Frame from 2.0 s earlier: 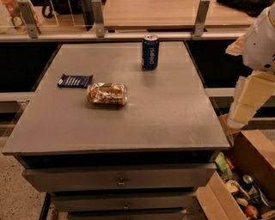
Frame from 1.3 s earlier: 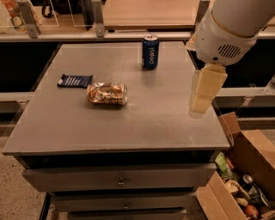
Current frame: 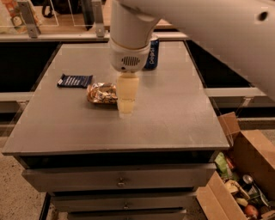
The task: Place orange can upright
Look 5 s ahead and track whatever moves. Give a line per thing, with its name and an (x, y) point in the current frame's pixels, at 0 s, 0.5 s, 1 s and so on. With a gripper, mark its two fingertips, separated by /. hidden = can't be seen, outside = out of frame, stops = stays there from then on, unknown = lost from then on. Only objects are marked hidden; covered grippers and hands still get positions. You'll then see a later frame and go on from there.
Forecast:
orange can: (107, 94) (107, 94) (107, 94) (107, 94) (107, 94) (107, 93) (107, 90) (107, 89) (110, 86) (115, 80) (120, 79)
robot gripper: (125, 115)/(124, 49) (120, 118)/(119, 53) (115, 120)/(113, 57) (110, 113)/(109, 57) (105, 108)/(105, 58) (104, 107)/(105, 67) (104, 103)/(105, 86) (104, 101)/(105, 86) (107, 98)/(108, 82) (111, 92)/(112, 77) (115, 91)/(115, 76)

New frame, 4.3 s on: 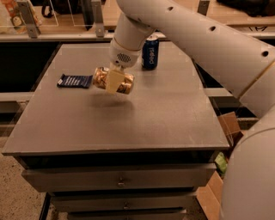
orange can: (113, 81) (118, 80) (121, 80) (122, 81) (123, 81) (123, 81) (122, 81) (121, 82) (120, 82) (122, 84) (124, 85)
robot gripper: (110, 92)/(111, 78) (114, 91)/(114, 76) (116, 91)/(116, 76) (116, 92)/(116, 76) (116, 92)/(117, 74) (115, 91)/(117, 75) (115, 91)/(116, 75) (113, 91)/(115, 75) (111, 89)/(113, 75) (112, 95)/(115, 68) (112, 100)/(117, 62)

